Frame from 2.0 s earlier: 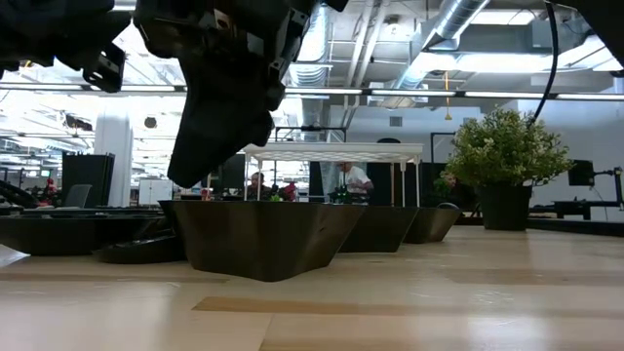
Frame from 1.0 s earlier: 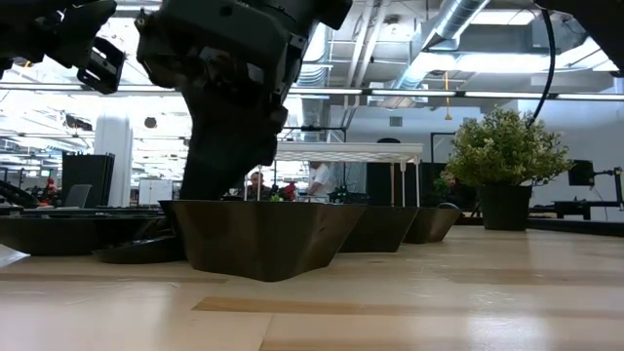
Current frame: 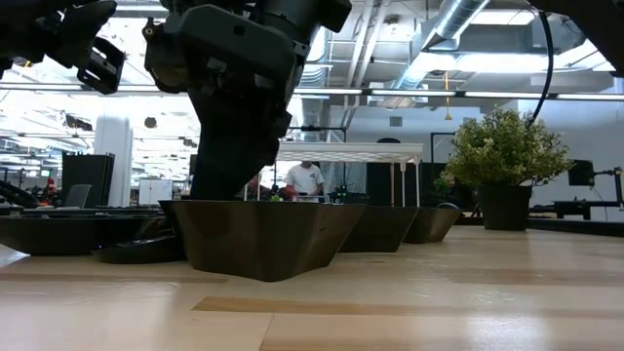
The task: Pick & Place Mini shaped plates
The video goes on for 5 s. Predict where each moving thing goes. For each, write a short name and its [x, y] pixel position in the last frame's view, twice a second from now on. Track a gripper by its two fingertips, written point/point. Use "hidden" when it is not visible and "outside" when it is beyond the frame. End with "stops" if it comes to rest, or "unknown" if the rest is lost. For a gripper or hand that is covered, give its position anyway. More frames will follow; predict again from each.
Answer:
small black oval plate: [150, 249] [150, 249] [148, 249] [166, 245] [155, 130] [223, 72] [288, 31] [333, 34] [336, 46] [319, 49] [308, 49]
black star-shaped dish: [263, 239] [329, 250] stops
robot's left gripper: [112, 34]/[93, 20] [112, 34]/[93, 20] [112, 34]/[93, 20] [112, 34]/[93, 20] [117, 35]/[99, 21] [131, 53]/[115, 41] [185, 64]/[175, 50] [257, 84]/[253, 54] [290, 70]/[288, 34] [292, 77]/[292, 43] [292, 79]/[292, 46]
robot's right gripper: [201, 216]/[207, 219] [195, 231]/[202, 235] [199, 233]/[200, 234] [215, 228]/[215, 228] [190, 133]/[190, 133] [258, 87]/[258, 87] [300, 42]/[300, 42] [349, 34]/[349, 34] [339, 55]/[339, 55] [324, 51]/[324, 51] [310, 50]/[310, 50]

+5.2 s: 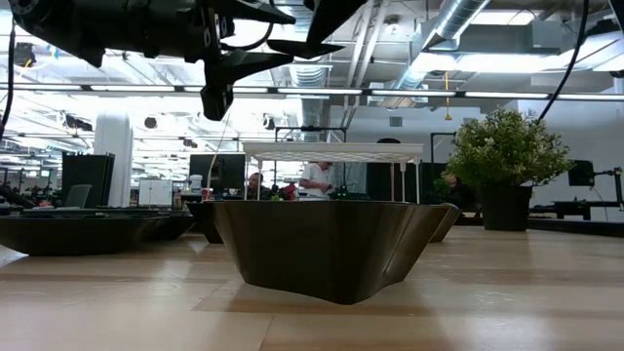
small black oval plate: [305, 49] [293, 42] [286, 37] [297, 38] [295, 25] [291, 10] [288, 6] [288, 6] [290, 7] [290, 8] [303, 13]
robot's left gripper: [292, 80]/[292, 49] [292, 75]/[292, 64] [292, 71]/[293, 66] [290, 77]/[291, 75] [291, 65]/[291, 63] [291, 47]/[291, 45] [290, 42]/[290, 40] stops
robot's right gripper: [311, 50]/[311, 50] [313, 49]/[313, 49] [308, 9]/[305, 14] outside outside outside outside outside/[326, 3] outside/[322, 3] outside outside

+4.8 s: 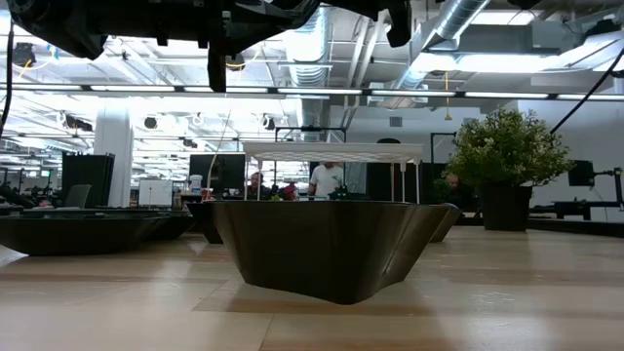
small black oval plate: [291, 8] [321, 20] [351, 32] [370, 62] [381, 104] [385, 130] [386, 138] [388, 142] stops
robot's left gripper: [290, 42]/[291, 39] [291, 40]/[292, 29] [260, 36]/[259, 14] [213, 40]/[208, 19] [213, 34]/[207, 13] [213, 33]/[207, 12] [213, 33]/[207, 12] [213, 32]/[207, 12] [213, 32]/[207, 12] [215, 35]/[204, 13] [207, 62]/[188, 43]
robot's right gripper: outside outside outside [386, 62]/[386, 62] [380, 103]/[380, 103] [379, 130]/[379, 130] [382, 133]/[382, 133] [383, 135]/[384, 136] [375, 120]/[377, 121] [362, 48]/[363, 50] [387, 55]/[386, 58]

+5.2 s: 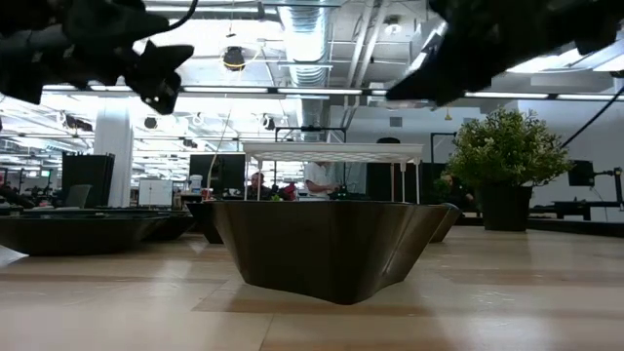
robot's right gripper: [388, 92]/[386, 94] [376, 94]/[374, 95] [374, 93]/[373, 94] [447, 89]/[442, 93] [444, 140]/[439, 143] [439, 182]/[433, 180] [437, 194]/[426, 189] [454, 238]/[432, 225] [449, 234]/[434, 225] [450, 230]/[435, 221] [449, 228]/[434, 219]

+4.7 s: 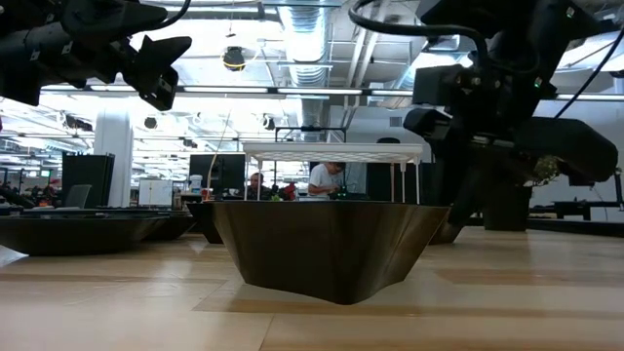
small black tapered dish: [432, 224] [431, 224] [435, 210] [405, 143] [346, 86] [341, 113] [340, 131] [342, 138] stops
robot's left gripper: [189, 67]/[166, 46] [189, 66]/[166, 45] [189, 66]/[166, 45] [189, 65]/[166, 44] [189, 65]/[166, 44] [189, 65]/[166, 44] [190, 58]/[166, 36] [190, 54]/[166, 33] stops
robot's right gripper: [447, 225]/[432, 217] [448, 227]/[434, 219] [454, 225]/[453, 225] [420, 127]/[420, 127] [333, 79]/[333, 79] [341, 103]/[341, 103] [339, 134]/[339, 134] [339, 141]/[338, 139] [339, 135]/[336, 129] [345, 68]/[343, 67] [436, 48]/[412, 61]

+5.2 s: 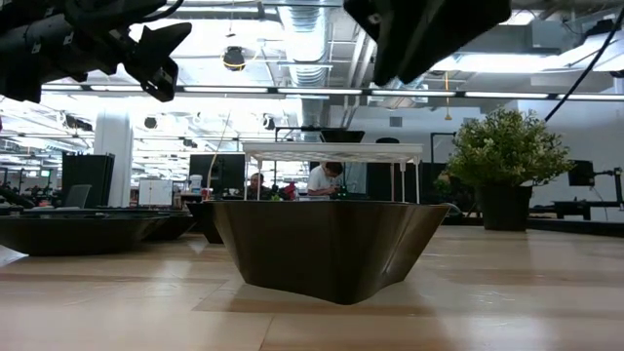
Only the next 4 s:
black angular dish: hidden hidden hidden hidden [365, 205] [363, 143] [363, 81] [350, 70] [326, 51]
robot's right gripper: [395, 82]/[374, 86] [389, 160]/[373, 157] [385, 215]/[371, 206] [382, 217]/[372, 210] [382, 214]/[381, 214] [393, 95]/[393, 95] [385, 61]/[385, 61] [382, 63]/[382, 63] [325, 17]/[325, 17]

